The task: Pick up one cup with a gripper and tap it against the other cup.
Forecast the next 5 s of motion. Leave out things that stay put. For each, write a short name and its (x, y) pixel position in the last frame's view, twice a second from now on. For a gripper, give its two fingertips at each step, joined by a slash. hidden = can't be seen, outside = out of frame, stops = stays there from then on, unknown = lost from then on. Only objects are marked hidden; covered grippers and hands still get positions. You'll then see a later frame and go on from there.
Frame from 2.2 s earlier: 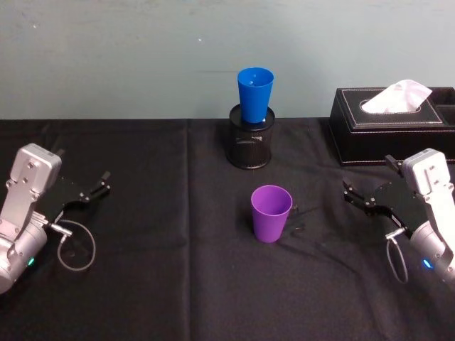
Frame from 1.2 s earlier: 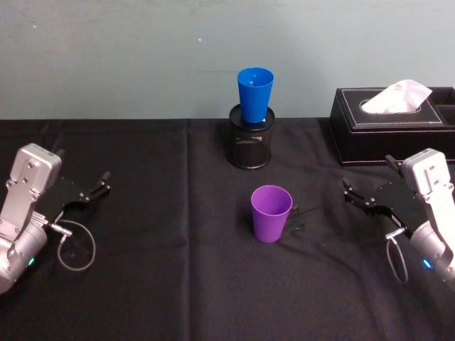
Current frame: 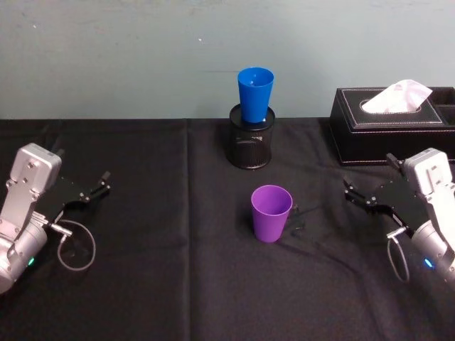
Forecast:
purple plastic cup: (271, 212) (271, 212) (271, 212) (271, 212) (271, 212) (271, 212) (271, 212) (270, 212) (273, 196) (272, 164) (273, 154)
robot's right gripper: (347, 180)/(388, 158) (350, 174)/(391, 152) (329, 221)/(363, 191) (295, 239)/(324, 208) (271, 229)/(299, 199) (258, 220)/(285, 191) (258, 218)/(284, 191) (260, 215)/(281, 194) (264, 196)/(284, 175) (263, 162)/(284, 140) (263, 154)/(285, 132)

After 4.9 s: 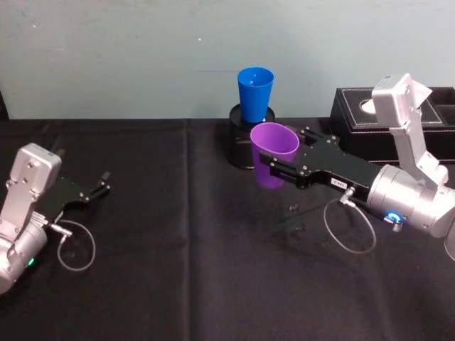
purple plastic cup: (273, 154) (273, 155) (273, 155) (273, 155) (273, 155) (273, 155) (273, 155) (273, 155) (273, 153) (271, 145) (266, 133)
robot's right gripper: (263, 154)/(285, 132) (263, 155)/(285, 133) (263, 155)/(285, 133) (263, 155)/(285, 133) (263, 155)/(285, 133) (263, 155)/(285, 133) (263, 155)/(285, 133) (263, 155)/(285, 133) (263, 156)/(284, 134) (262, 141)/(285, 124) (256, 128)/(280, 113)

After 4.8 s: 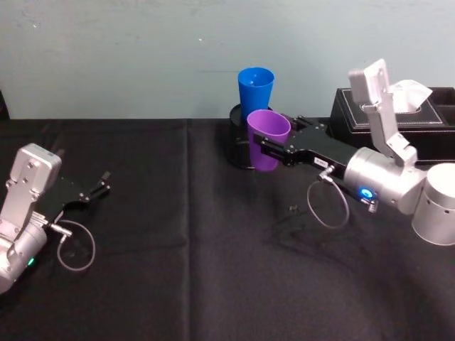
purple plastic cup: (267, 139) (265, 124) (262, 117) (262, 114) (263, 110) stops
robot's right gripper: (257, 135)/(279, 119) (254, 120)/(278, 105) (250, 111)/(273, 97) (251, 101)/(274, 88) stops

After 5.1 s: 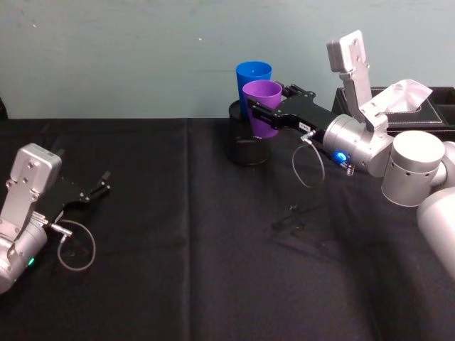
purple plastic cup: (263, 107) (263, 107) (263, 107) (263, 107) (262, 108) (260, 114) (261, 132) (267, 156) (271, 185) (270, 201) (269, 205)
robot's right gripper: (251, 100)/(274, 87) (251, 100)/(274, 87) (251, 100)/(274, 87) (251, 101)/(274, 87) (251, 100)/(274, 87) (249, 105)/(271, 92) (248, 126)/(270, 110) (257, 153)/(278, 134) (262, 185)/(278, 163) (262, 200)/(276, 178) (261, 205)/(275, 183)

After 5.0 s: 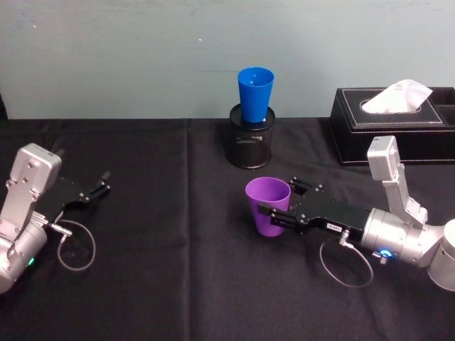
purple plastic cup: (269, 205) (269, 208) (270, 210) (272, 213) stops
robot's right gripper: (261, 205)/(275, 183) (261, 208)/(275, 186) (260, 209)/(275, 187) (259, 214)/(279, 183) (258, 214)/(279, 183) (256, 190)/(279, 157) (283, 132)/(319, 113) (309, 137)/(350, 127) (311, 143)/(352, 133) stops

